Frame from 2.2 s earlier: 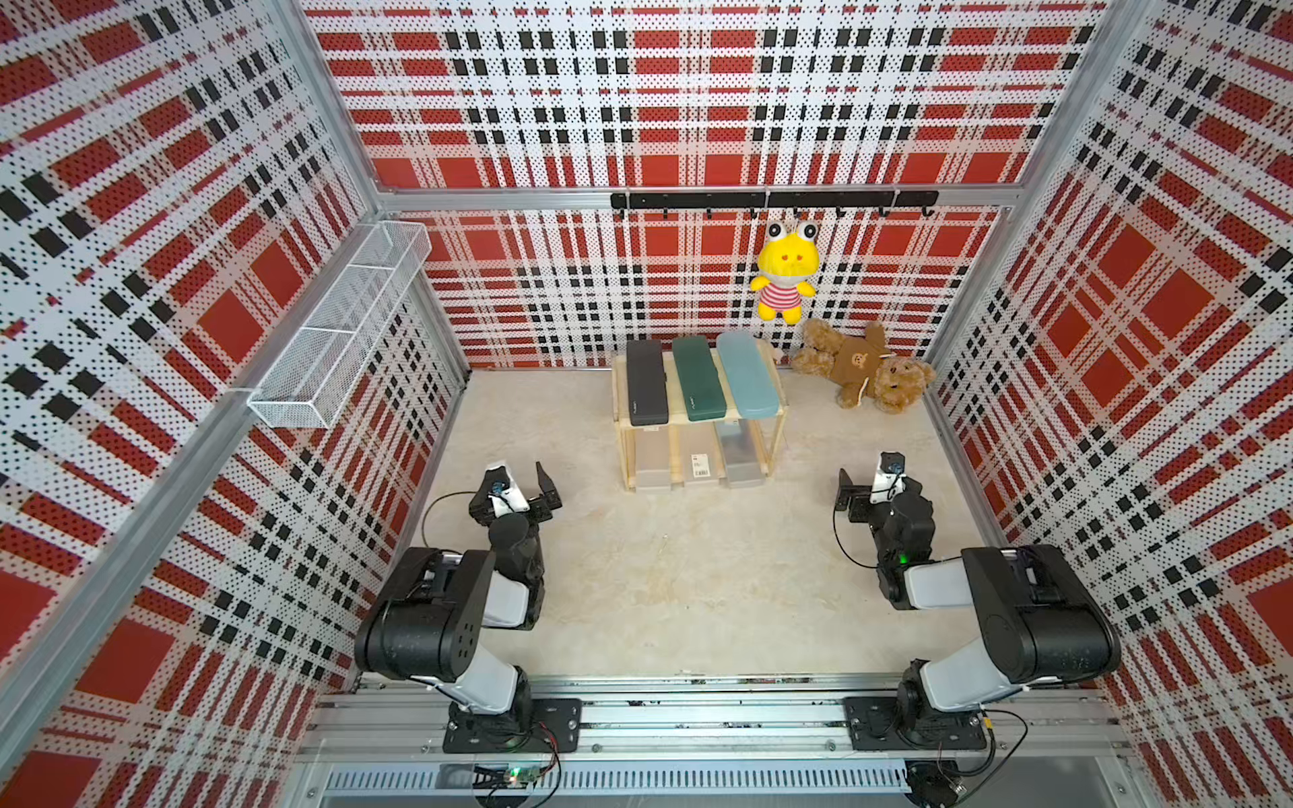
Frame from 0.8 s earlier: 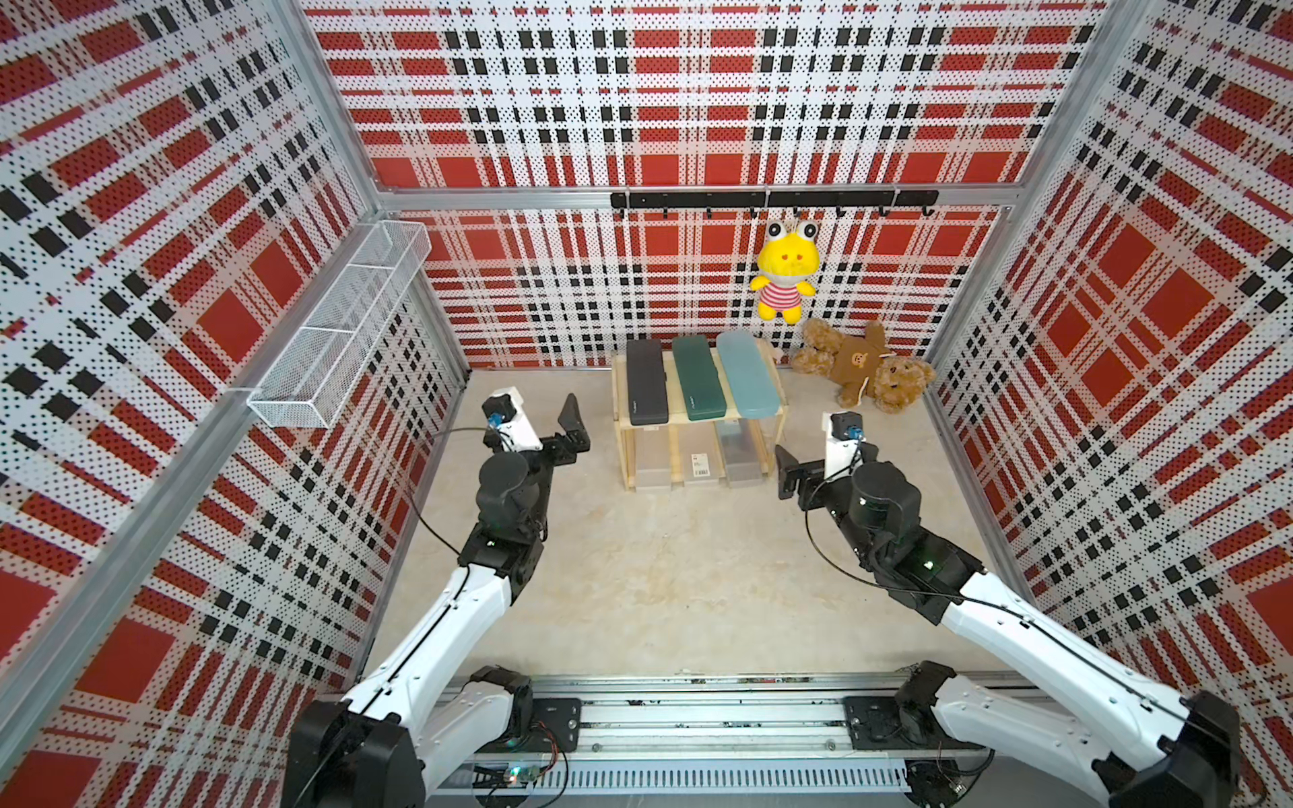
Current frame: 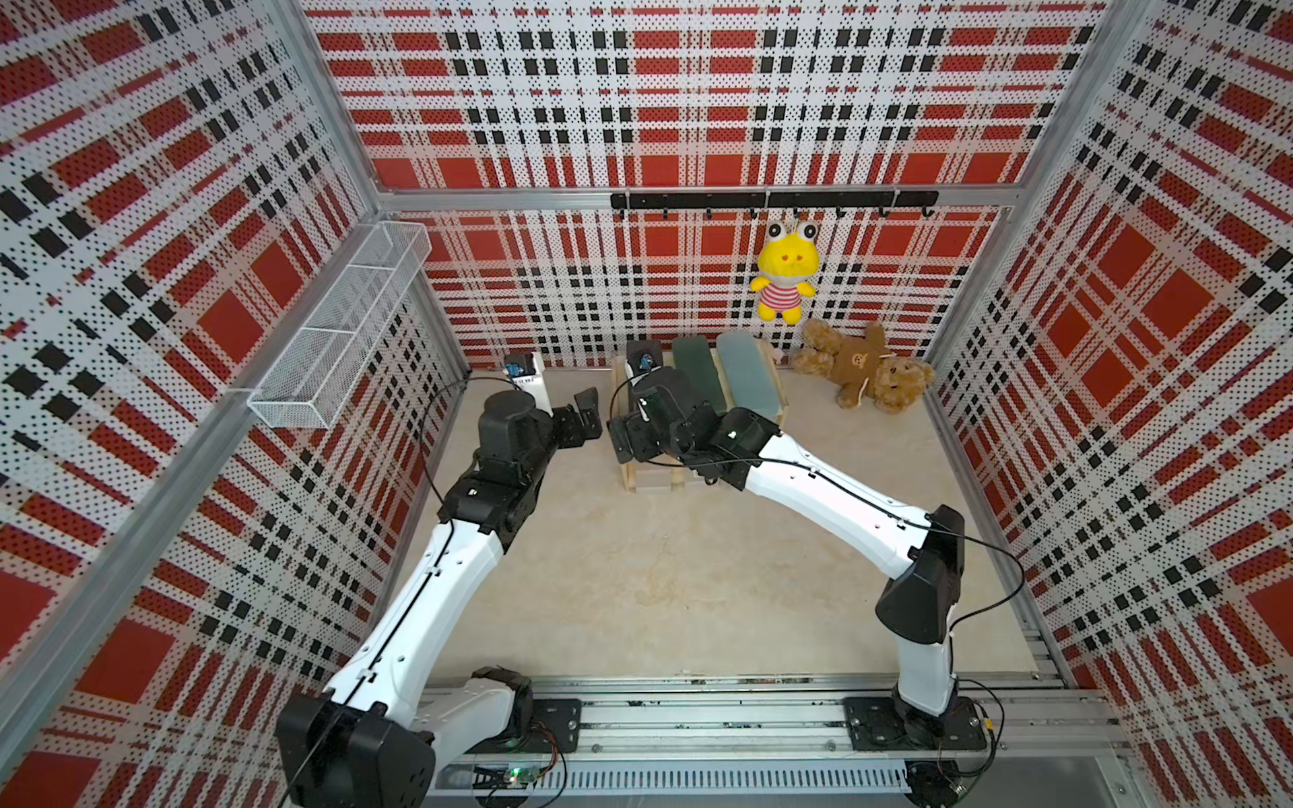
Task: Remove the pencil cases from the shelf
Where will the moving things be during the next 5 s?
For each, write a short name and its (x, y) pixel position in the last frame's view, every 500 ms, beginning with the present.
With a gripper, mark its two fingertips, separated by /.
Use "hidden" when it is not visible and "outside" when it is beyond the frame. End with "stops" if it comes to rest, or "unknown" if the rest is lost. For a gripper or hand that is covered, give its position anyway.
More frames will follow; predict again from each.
black pencil case: (646, 382) (646, 382) (646, 382) (645, 382) (639, 383) (658, 401) (721, 466) (804, 565) (816, 574) (813, 569) (809, 558)
robot's left gripper: (543, 399)/(597, 392) (551, 420)/(603, 413) (556, 425)/(606, 418) (557, 427)/(607, 420) (557, 429)/(607, 421) (558, 427)/(608, 419) (576, 411)/(625, 403) (593, 413)/(643, 406) (603, 418)/(652, 412) stops
robot's right gripper: (613, 426)/(666, 406) (615, 408)/(666, 398) (615, 409)/(665, 399) (620, 418)/(666, 410) (626, 414)/(661, 409) (637, 432)/(674, 424) (705, 520)/(745, 509) (788, 601)/(828, 603) (806, 605)/(844, 613) (793, 601)/(830, 608) (792, 596)/(828, 604)

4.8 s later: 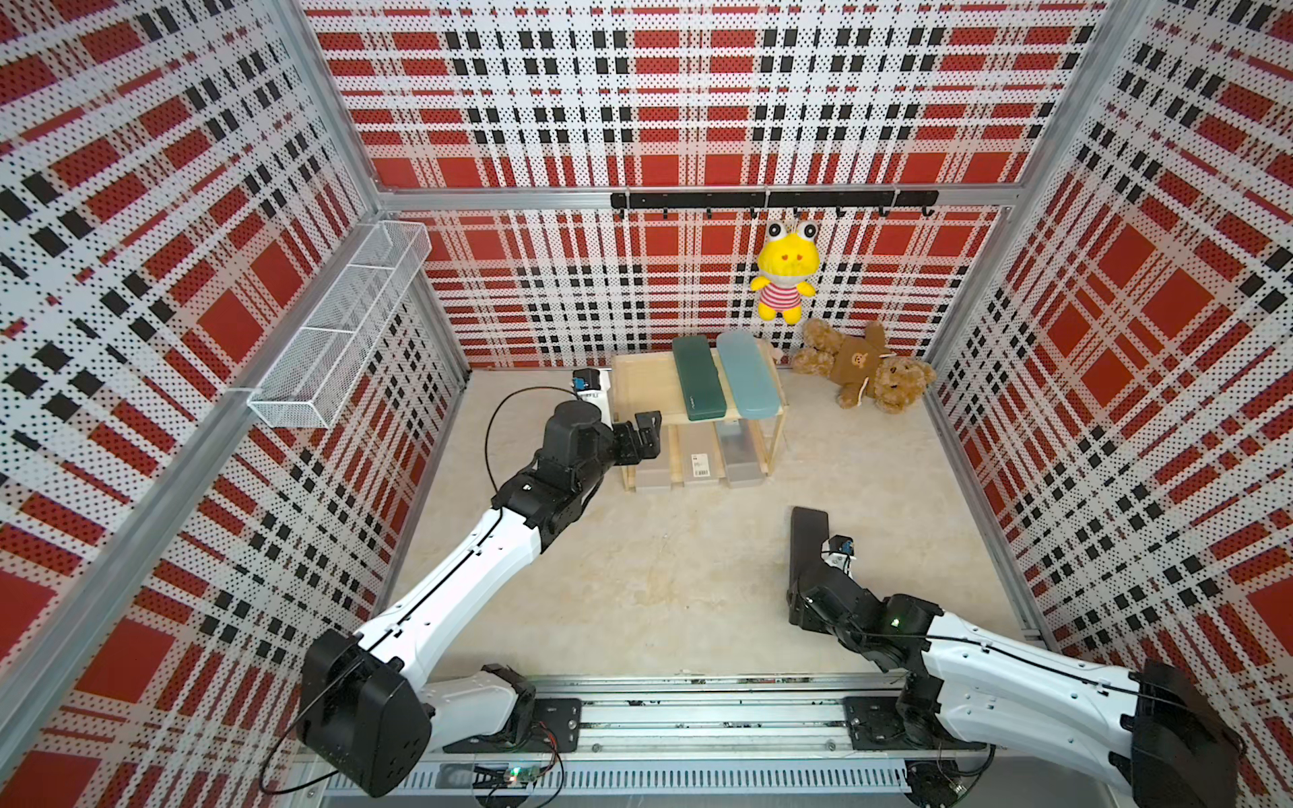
dark green pencil case: (699, 378) (699, 378) (699, 378) (699, 378) (699, 378) (699, 378) (699, 378) (699, 378) (689, 380) (689, 388) (700, 425)
robot's left gripper: (611, 421)/(660, 416) (609, 421)/(659, 416) (608, 421)/(658, 416) (605, 420)/(655, 414) (602, 417)/(651, 411) (593, 414)/(642, 407) (589, 421)/(638, 414) stops
robot's right gripper: (791, 595)/(827, 603) (791, 590)/(827, 597) (793, 582)/(831, 590) (791, 565)/(843, 576) (729, 489)/(785, 483) (679, 423)/(731, 411) (674, 407)/(724, 394) (676, 408)/(725, 396) (678, 409)/(714, 400) (681, 415)/(717, 407) (699, 459)/(740, 448)

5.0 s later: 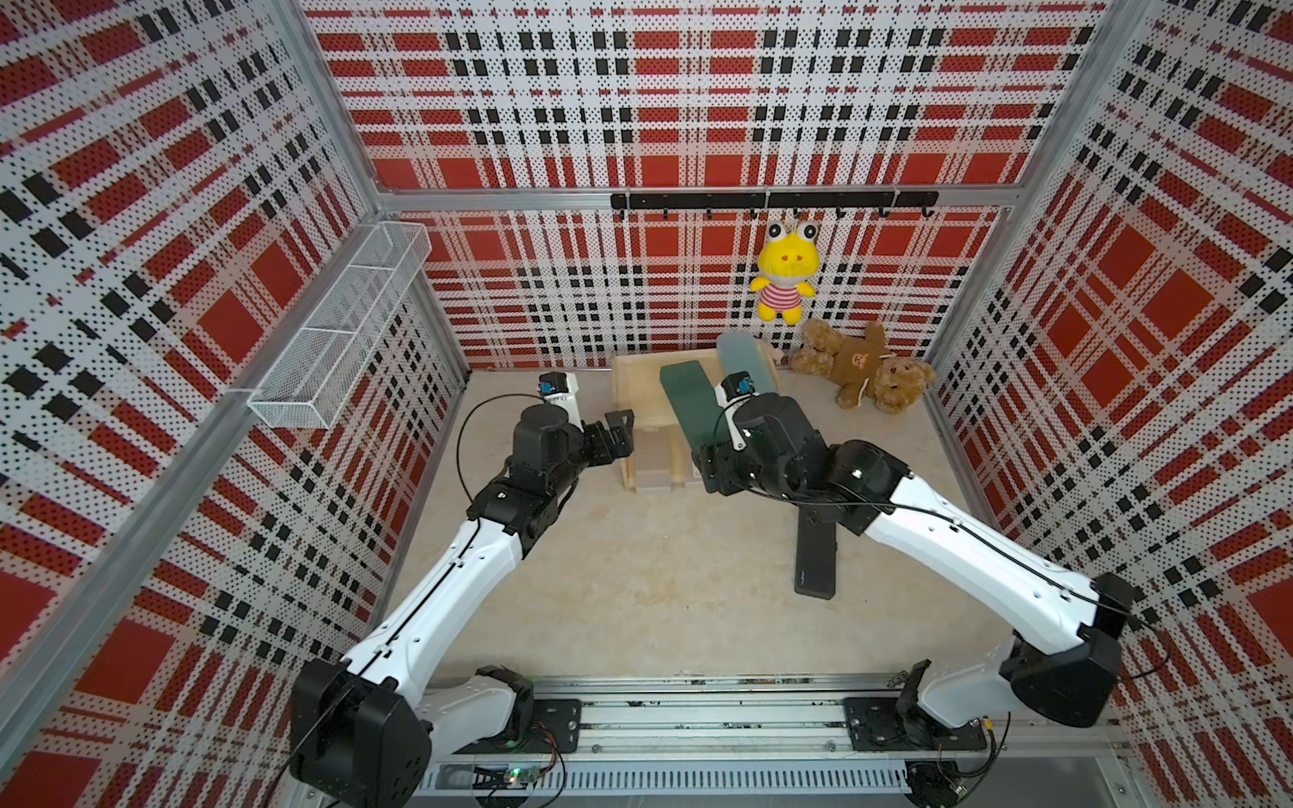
dark green pencil case: (697, 418) (737, 526) (763, 567) (766, 564) (765, 553) stops
robot's left gripper: (585, 424)/(633, 415) (595, 422)/(642, 415) (600, 426)/(648, 419) (605, 430)/(653, 423) stops
robot's right gripper: (695, 454)/(735, 443) (729, 569)/(770, 561) (756, 600)/(797, 600) (754, 591)/(793, 594) (752, 591)/(789, 594) (748, 588)/(785, 589) (742, 589)/(792, 590) (738, 566)/(789, 566) (748, 487)/(804, 487) (745, 429)/(797, 427) (733, 409)/(784, 406)

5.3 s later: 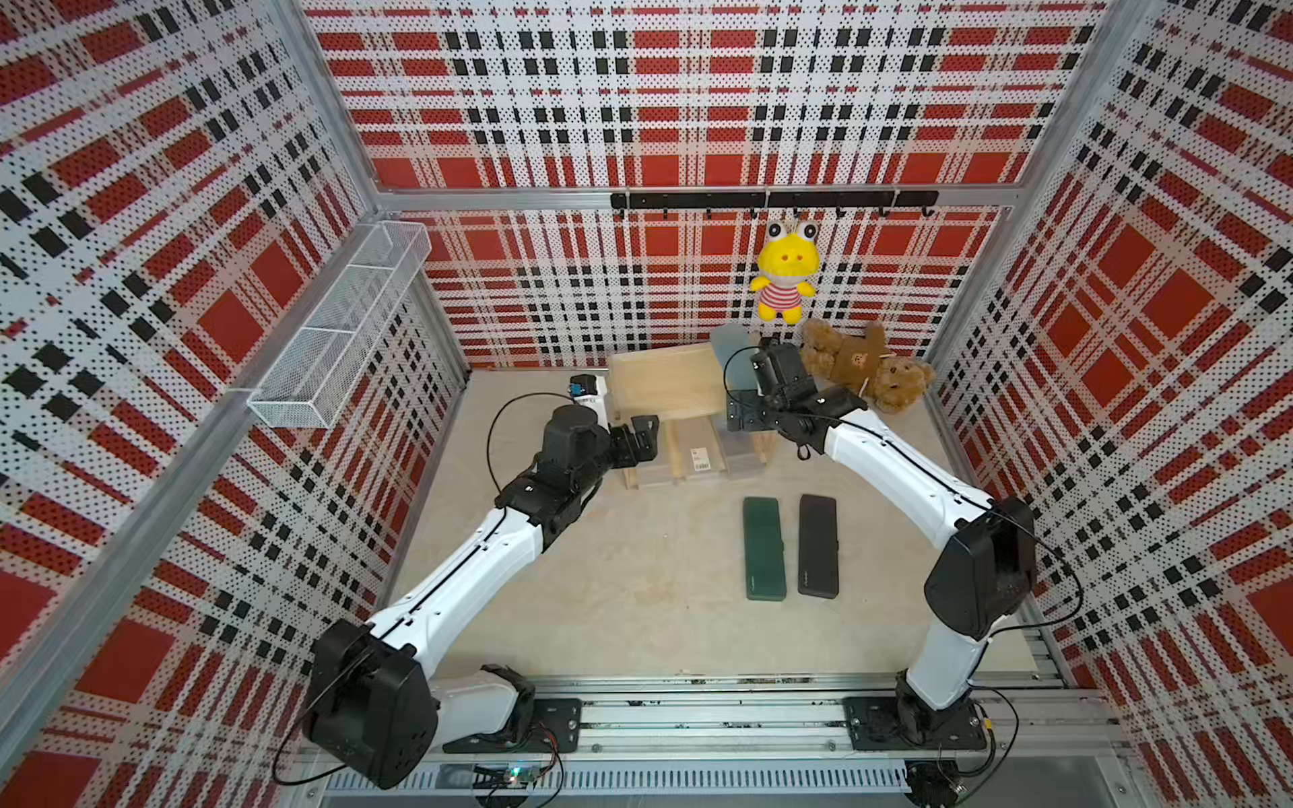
robot's right gripper: (732, 406)/(782, 404) (732, 389)/(784, 385) (736, 384)/(786, 381) (733, 392)/(783, 388) (732, 392)/(782, 388) (728, 394)/(777, 389) (721, 393)/(770, 387) (717, 390)/(767, 383) (710, 396)/(760, 388) (709, 399)/(759, 394) (713, 398)/(750, 395)

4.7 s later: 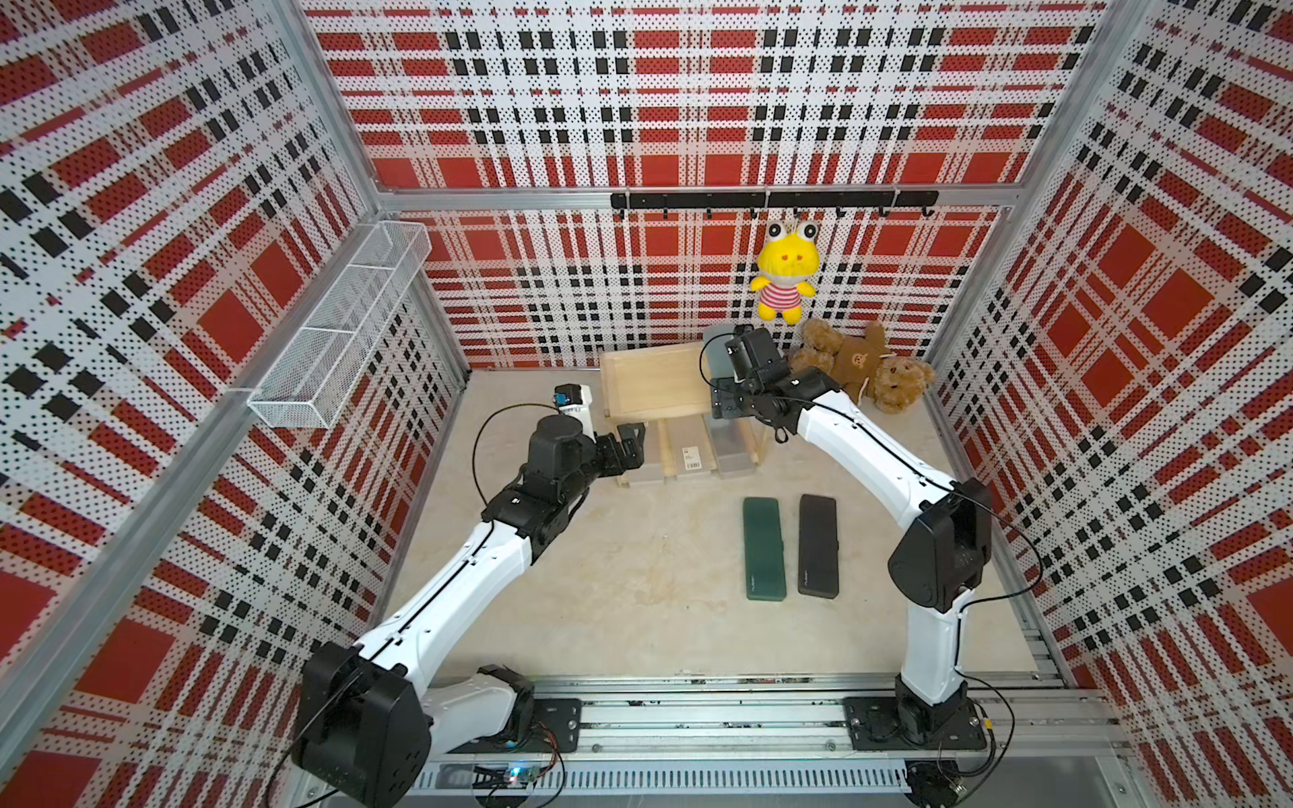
light blue pencil case: (729, 368) (725, 376) (727, 454) (727, 546) (715, 572) (716, 572) (722, 573) stops
robot's right gripper: (714, 397)/(752, 394) (713, 406)/(751, 402) (711, 485)/(753, 474) (731, 610)/(771, 593) (713, 608)/(754, 599) (713, 609)/(754, 604) (735, 616)/(776, 614) (715, 603)/(755, 600) (712, 610)/(754, 605) (708, 613)/(756, 607) (686, 574)/(740, 563)

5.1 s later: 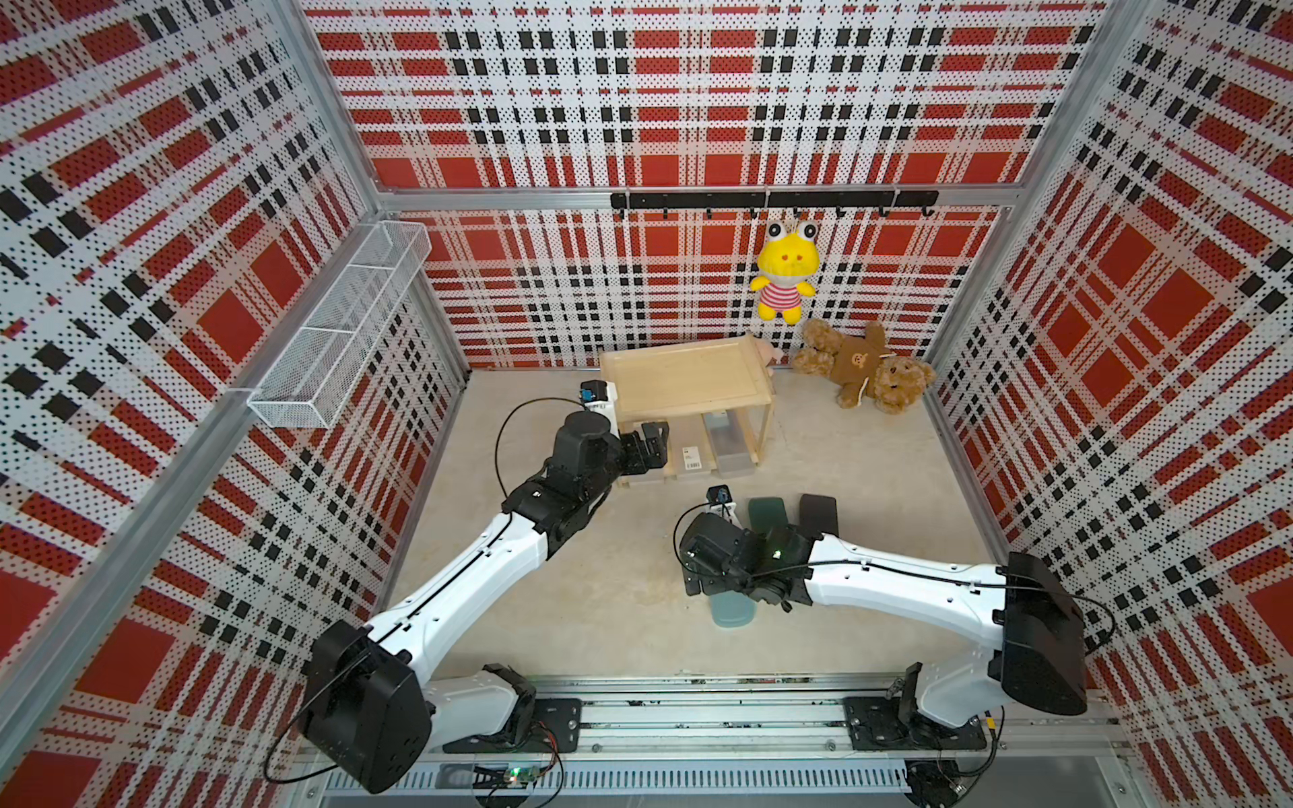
translucent grey pencil case: (725, 434) (725, 434) (725, 434) (724, 433) (723, 432) (723, 432) (719, 432) (720, 434) (725, 444) (729, 459) (729, 471)
robot's right gripper: (689, 564)/(743, 554) (725, 505)/(777, 503) (722, 473)/(768, 468) (712, 471)/(756, 465) (710, 470)/(753, 463) (710, 471)/(753, 465) (713, 471)/(752, 465) (716, 469)/(749, 464) (725, 481)/(758, 476) (725, 479)/(761, 473) (713, 524)/(751, 513)

